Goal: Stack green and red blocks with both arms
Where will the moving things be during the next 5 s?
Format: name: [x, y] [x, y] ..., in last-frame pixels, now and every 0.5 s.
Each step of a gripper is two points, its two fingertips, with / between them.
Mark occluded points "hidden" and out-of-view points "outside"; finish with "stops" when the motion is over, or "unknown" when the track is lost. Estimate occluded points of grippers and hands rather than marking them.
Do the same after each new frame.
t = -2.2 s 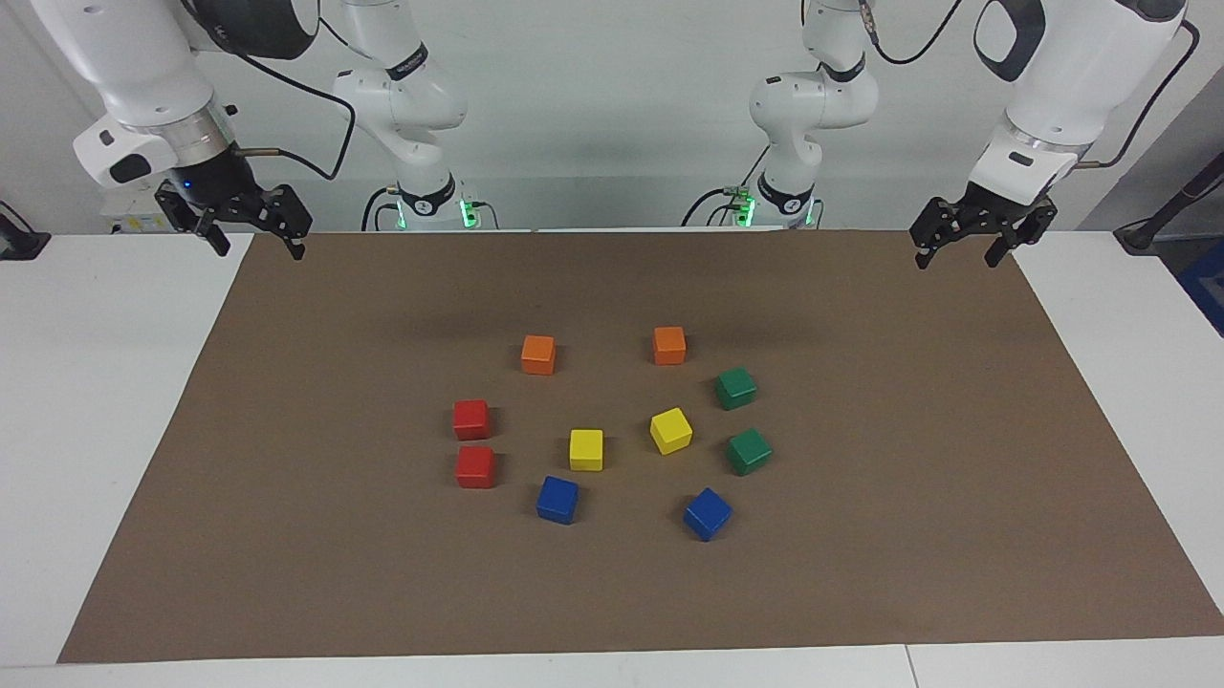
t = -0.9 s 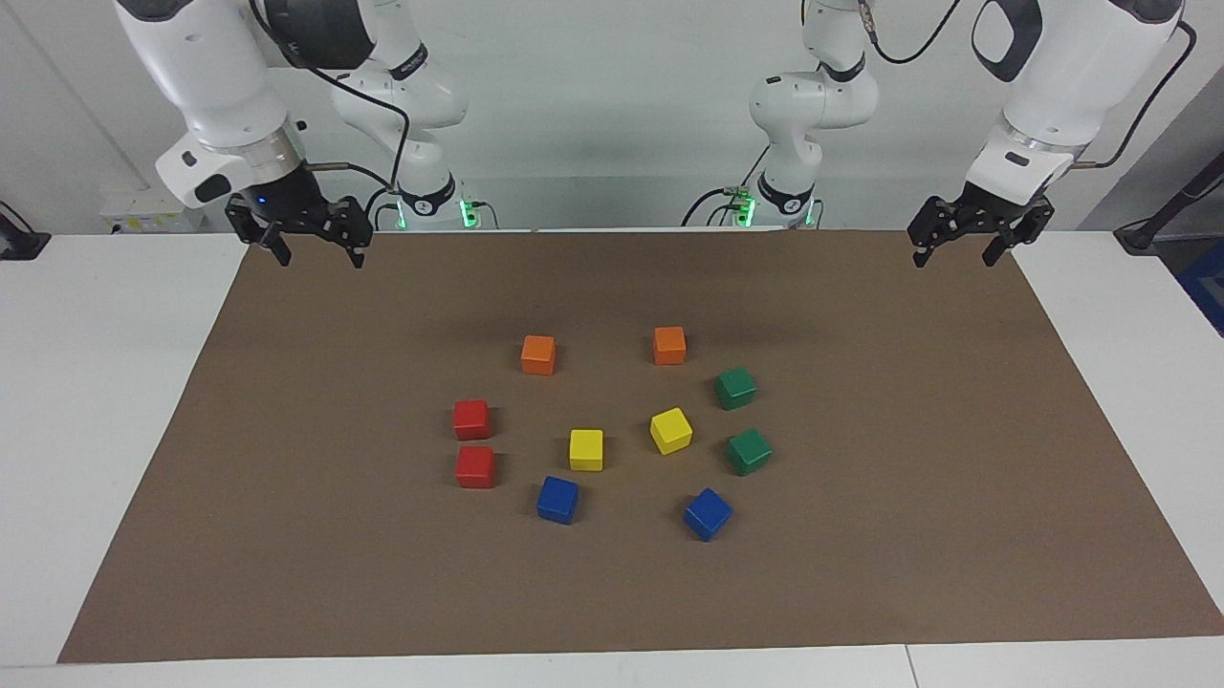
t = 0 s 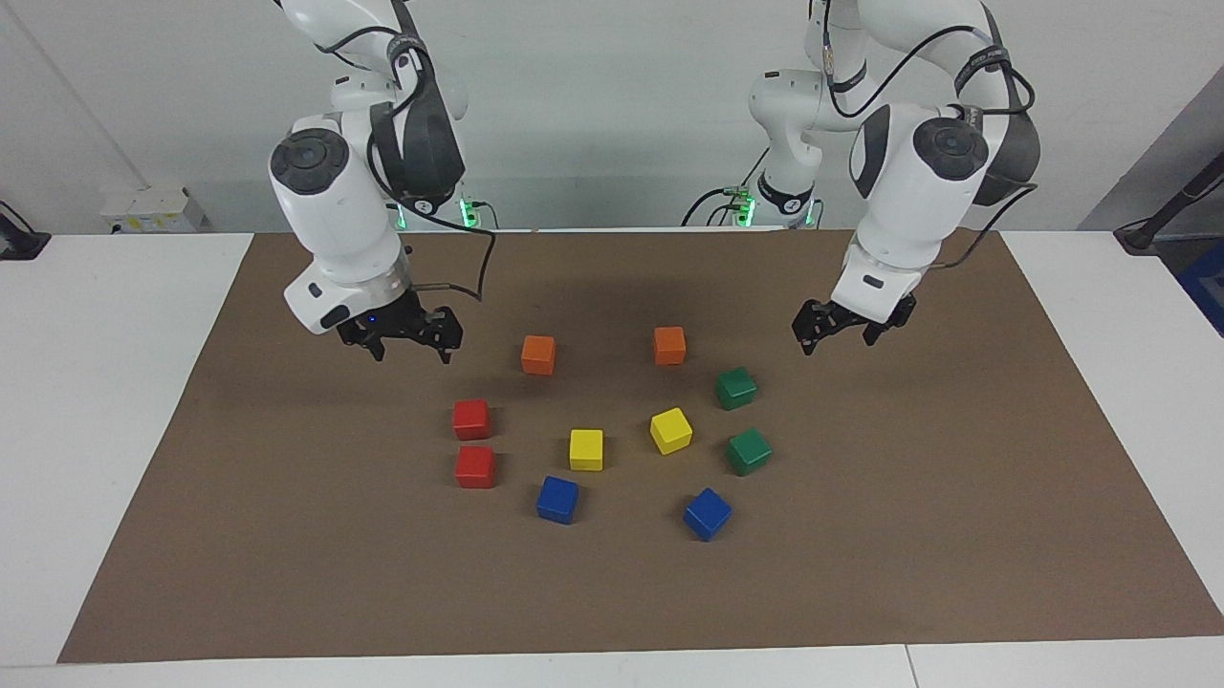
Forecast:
red block: [471, 419] [471, 419] [471, 419] [471, 419] [471, 419] [471, 419] [468, 416] [417, 411] [348, 416] [333, 422] [332, 426]
green block: [734, 388] [734, 388] [734, 388] [734, 388] [734, 388] [734, 388] [736, 388] [738, 388] [791, 387] [882, 398] [915, 412]
robot's left gripper: [812, 349]/[869, 340] [769, 374]/[820, 361] [741, 384]/[789, 370] [716, 393]/[761, 375] [715, 394]/[760, 377] [714, 396]/[758, 379] [713, 398]/[756, 381] [717, 398]/[746, 387] [774, 390]/[802, 383] [882, 398]/[912, 395] [899, 418]/[929, 417]
robot's right gripper: [383, 356]/[444, 359] [416, 374]/[473, 376] [424, 385]/[480, 386] [430, 398]/[484, 399] [441, 409]/[494, 409] [446, 417]/[498, 417] [455, 420]/[486, 420] [412, 404]/[445, 405] [319, 415]/[353, 413] stops

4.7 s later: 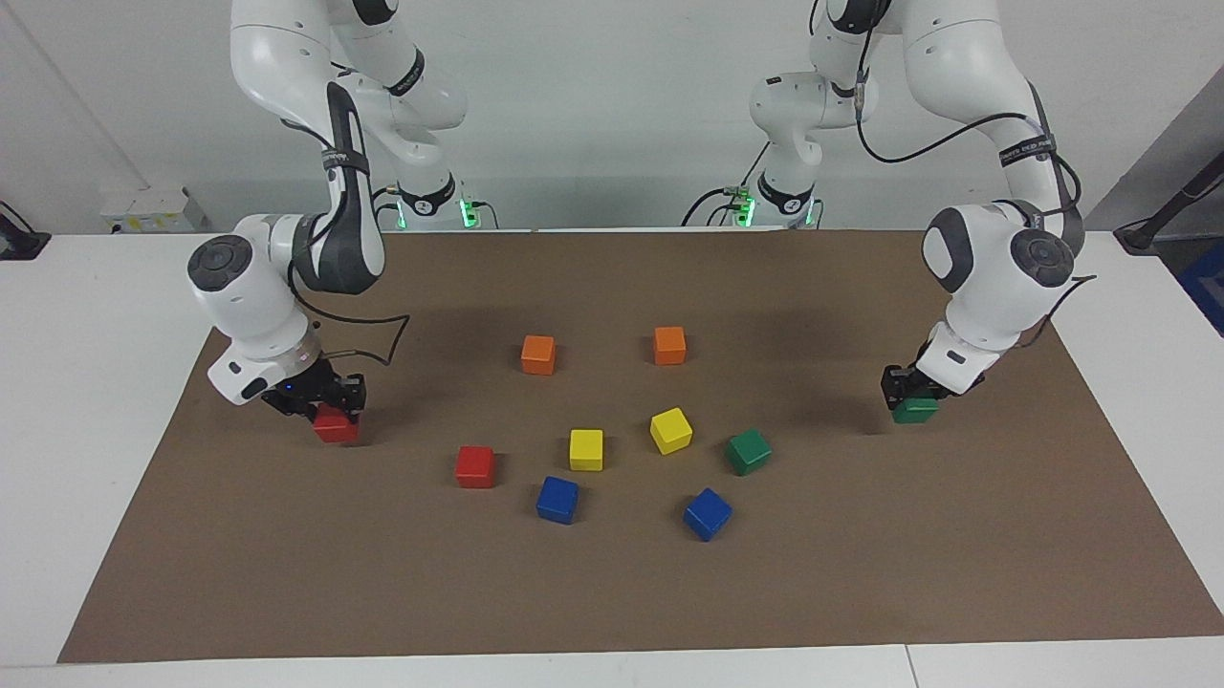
robot's left gripper: [894, 405]/[924, 403] [900, 419]/[930, 419] [897, 421]/[926, 421] [891, 422]/[918, 419] [888, 423]/[921, 419] [888, 428]/[938, 421] [807, 438]/[853, 421] [742, 446]/[788, 427] [738, 456]/[784, 435] [732, 460]/[776, 440] [731, 464]/[775, 443]
robot's right gripper: [319, 422]/[352, 420] [318, 425]/[350, 423] [315, 427]/[347, 424] [317, 427]/[349, 424] [318, 429]/[350, 426] [309, 429]/[357, 425] [292, 425]/[354, 420] [379, 429]/[443, 425] [410, 454]/[471, 453] [434, 466]/[494, 469] [438, 478]/[497, 480]

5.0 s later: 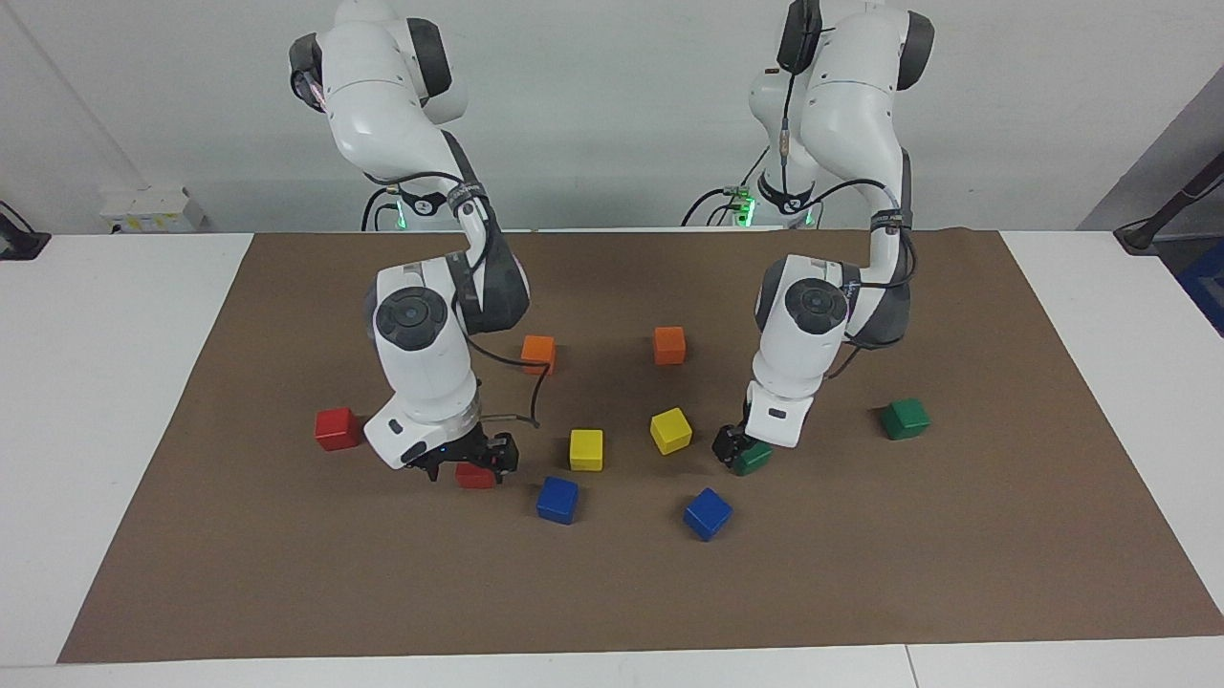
red block: [474, 466] [474, 466] [474, 466] [472, 466] [448, 463] [327, 421] [322, 415] stops
green block: [750, 451] [750, 451] [750, 451] [792, 438] [878, 414] [927, 401] stops
robot's left gripper: [731, 464]/[775, 443] [732, 465]/[776, 444] [729, 465]/[769, 445] [753, 452]/[780, 440] [879, 410]/[910, 404] [908, 403]/[939, 402] [910, 407]/[941, 406] [909, 408]/[938, 404] [907, 408]/[935, 404] [899, 409]/[943, 402] [902, 402]/[952, 395]
robot's right gripper: [438, 478]/[497, 481] [442, 481]/[499, 484] [447, 480]/[502, 482] [459, 480]/[493, 481] [426, 473]/[459, 475] [312, 431]/[349, 432] [310, 427]/[345, 428] [305, 422]/[339, 423] stops

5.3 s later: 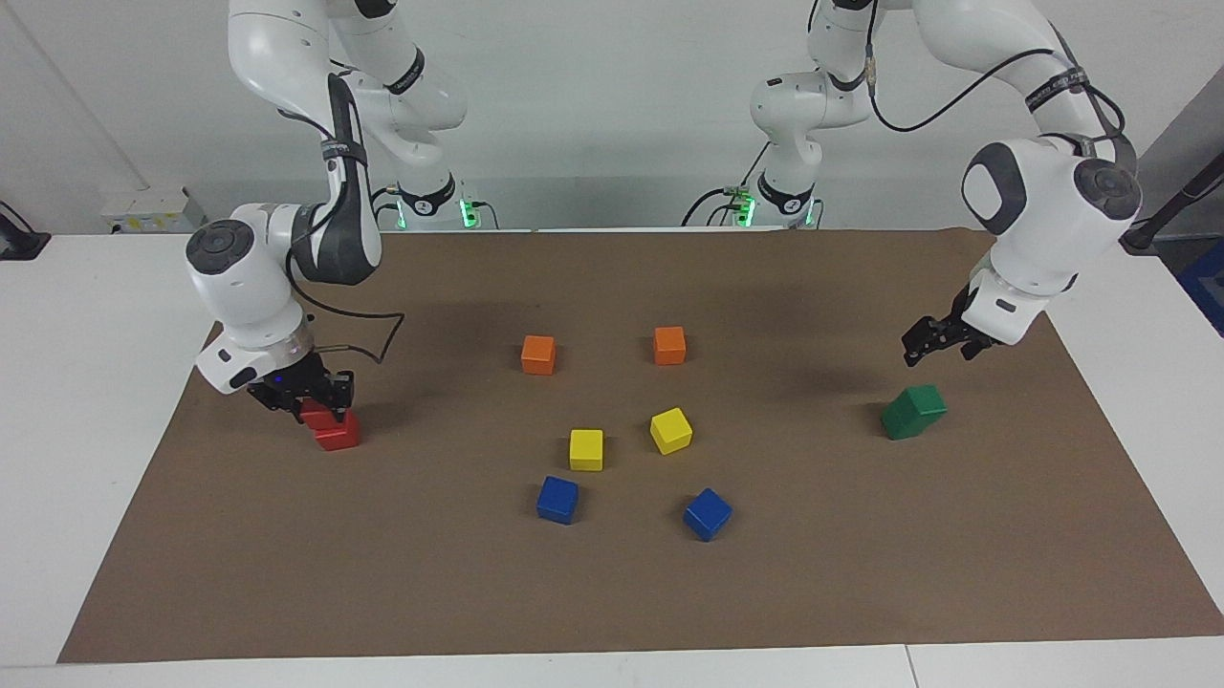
robot's left gripper: [914, 361]/[966, 355] [923, 300]/[979, 295] [905, 290]/[963, 287] [905, 289]/[965, 287] [898, 293]/[957, 291] [909, 280]/[970, 278] stops
robot's right gripper: [304, 419]/[338, 418] [305, 419]/[339, 418] [305, 419]/[339, 418] [306, 419]/[340, 418] [303, 422]/[339, 421] [296, 421]/[344, 419] [285, 416]/[342, 415] [254, 314]/[325, 313] [251, 266]/[323, 264] [238, 257]/[308, 256] [235, 254]/[305, 254]

